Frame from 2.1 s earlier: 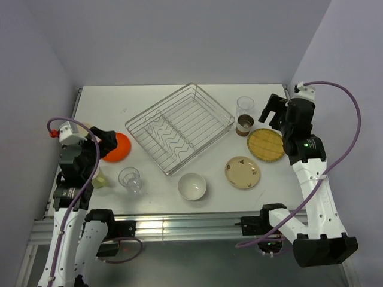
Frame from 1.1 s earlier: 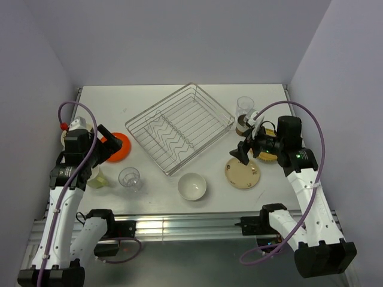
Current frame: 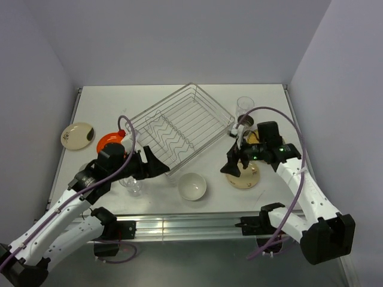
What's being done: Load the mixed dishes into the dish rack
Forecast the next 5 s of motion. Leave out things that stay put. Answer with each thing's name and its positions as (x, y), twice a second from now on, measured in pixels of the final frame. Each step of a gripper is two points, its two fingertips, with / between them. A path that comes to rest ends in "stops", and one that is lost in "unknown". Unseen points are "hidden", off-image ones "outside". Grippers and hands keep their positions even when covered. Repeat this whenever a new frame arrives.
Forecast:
beige ceramic bowl: (192, 187) (192, 187) (192, 187) (193, 187) (197, 189) (204, 184) (206, 155) (208, 144) (209, 142) (208, 142) (202, 145)
robot's left gripper: (156, 169)/(168, 167) (161, 173)/(175, 171) (155, 172)/(169, 169) (153, 173)/(167, 170) (158, 168)/(173, 168) (167, 160)/(180, 162) (180, 143)/(193, 143) (188, 134)/(200, 134) (195, 136)/(199, 137) (199, 137)/(199, 138) (195, 142)/(196, 142)
robot's right gripper: (220, 170)/(226, 155) (202, 175)/(210, 166) (198, 179)/(204, 175) (199, 177)/(200, 177) (202, 183)/(203, 183) (206, 170)/(206, 169) (214, 139)/(214, 139) (217, 133)/(218, 132) (217, 134)/(217, 133) (217, 133)/(218, 132) (212, 129)/(222, 111)

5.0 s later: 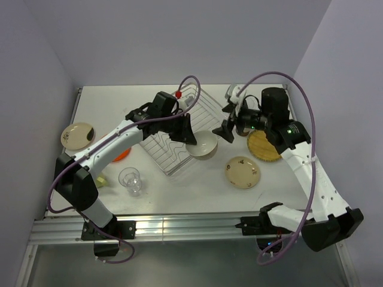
beige ceramic bowl: (202, 145) (200, 144) (201, 144) (201, 144) (201, 144) (201, 145) (202, 142) (201, 128) (200, 115) (190, 104) (182, 109)
robot's left gripper: (195, 142)/(196, 142) (195, 143)/(196, 143) (198, 145)/(199, 144) (198, 145)/(199, 145) (199, 145)/(199, 145) (198, 146)/(200, 145) (190, 140)/(195, 138) (173, 117)/(181, 115) (144, 123)/(156, 123) (138, 128)/(150, 125) (138, 128)/(150, 124)
robot's right gripper: (213, 131)/(222, 111) (218, 157)/(212, 134) (210, 161)/(200, 139) (209, 154)/(199, 134) (208, 153)/(199, 135) (206, 153)/(199, 139) (206, 152)/(201, 136) (207, 152)/(203, 135) (197, 130)/(199, 118) (181, 107)/(186, 107) (172, 106)/(177, 111)

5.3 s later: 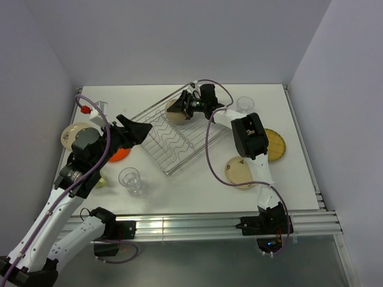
beige ceramic bowl: (177, 112) (178, 113) (184, 111) (188, 110) (189, 113) stops
clear drinking glass: (130, 180) (130, 180) (130, 180) (130, 180) (130, 180) (130, 180) (130, 180) (130, 180) (130, 180) (135, 180) (144, 161)
robot's left gripper: (138, 128)/(150, 124) (138, 128)/(150, 124) (136, 128)/(148, 125) (134, 130)/(145, 128) (133, 131)/(144, 129) (136, 135)/(148, 132) (131, 152)/(142, 145) (121, 170)/(130, 164) (116, 184)/(124, 179) (124, 187)/(127, 186) (131, 167)/(131, 166)
robot's right gripper: (167, 110)/(172, 115) (167, 108)/(175, 116) (173, 109)/(183, 117) (180, 108)/(190, 117) (184, 112)/(194, 121) (187, 113)/(196, 116) (194, 115)/(199, 102) (192, 133)/(197, 120) (194, 134)/(199, 121) (197, 131)/(202, 119) (200, 137)/(201, 124)

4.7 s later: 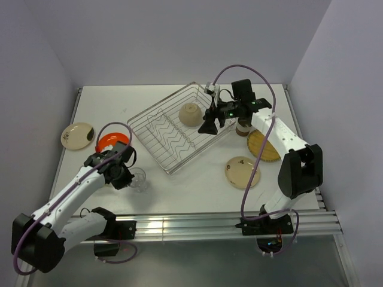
beige ceramic bowl: (191, 114) (191, 114) (191, 114) (191, 114) (191, 114) (191, 114) (191, 114) (191, 114) (193, 112) (197, 107) (198, 106)
clear drinking glass: (137, 179) (149, 149) (174, 120) (180, 116) (180, 116) (181, 115) (187, 113) (193, 117) (194, 120) (193, 117) (192, 117)
robot's left gripper: (127, 184)/(127, 184) (139, 153)/(139, 153) (166, 123)/(167, 123) (172, 119)/(172, 119) (173, 120)/(173, 120) (170, 126)/(173, 121) (146, 139)/(156, 132) (143, 157)/(152, 150) (150, 153)/(152, 152) stops
robot's right gripper: (198, 131)/(203, 119) (195, 135)/(197, 123) (190, 113)/(192, 121) (192, 104)/(187, 116) (185, 108)/(181, 120) (183, 112)/(180, 120) (185, 101)/(192, 95) (191, 129)/(200, 120) (190, 128)/(198, 118) (189, 122)/(199, 112) (189, 121)/(198, 111)

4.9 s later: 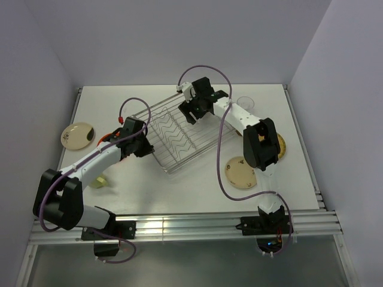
light green mug: (94, 176) (94, 176) (94, 176) (94, 176) (94, 176) (94, 176) (94, 176) (94, 176) (92, 177) (92, 170) (115, 127)
robot's left gripper: (151, 151)/(153, 150) (152, 151)/(154, 150) (152, 151)/(154, 150) (150, 150)/(159, 145) (143, 141)/(154, 135) (115, 151)/(125, 142) (102, 164)/(112, 156) (87, 164)/(97, 156) (93, 169)/(97, 165) (95, 167)/(96, 165) (108, 117)/(108, 116)
robot's right gripper: (189, 121)/(198, 111) (186, 120)/(195, 110) (188, 121)/(196, 111) (190, 124)/(200, 111) (192, 119)/(203, 106) (190, 132)/(194, 114) (190, 151)/(191, 135) (193, 152)/(194, 136) (198, 147)/(199, 131) (199, 148)/(199, 133) (194, 136)/(194, 123)

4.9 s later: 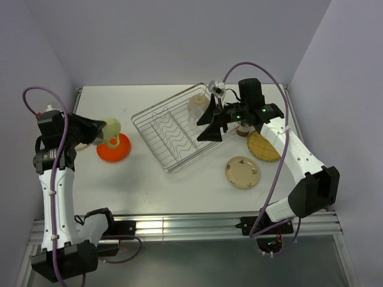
light green mug: (107, 132) (163, 99) (176, 93) (178, 90) (180, 90) (180, 88) (184, 89) (205, 94) (218, 101) (217, 111) (212, 114)
robot's left gripper: (103, 124)/(104, 122) (155, 93)/(155, 92) (168, 87)/(168, 86) (169, 85)/(168, 84) (170, 86)/(170, 85) (170, 86)/(170, 85) (169, 93)/(171, 84) (138, 114)/(147, 105) (137, 142)/(148, 133) (137, 147)/(147, 138) (137, 148)/(148, 138)
robot's right gripper: (197, 138)/(196, 125) (181, 119)/(179, 121) (180, 112)/(181, 114) (181, 110)/(183, 112) (171, 104)/(174, 107) (173, 104)/(173, 105) (179, 106)/(180, 106) (203, 108)/(205, 108) (219, 114)/(222, 114) (218, 124)/(221, 124) (213, 125)/(216, 125)

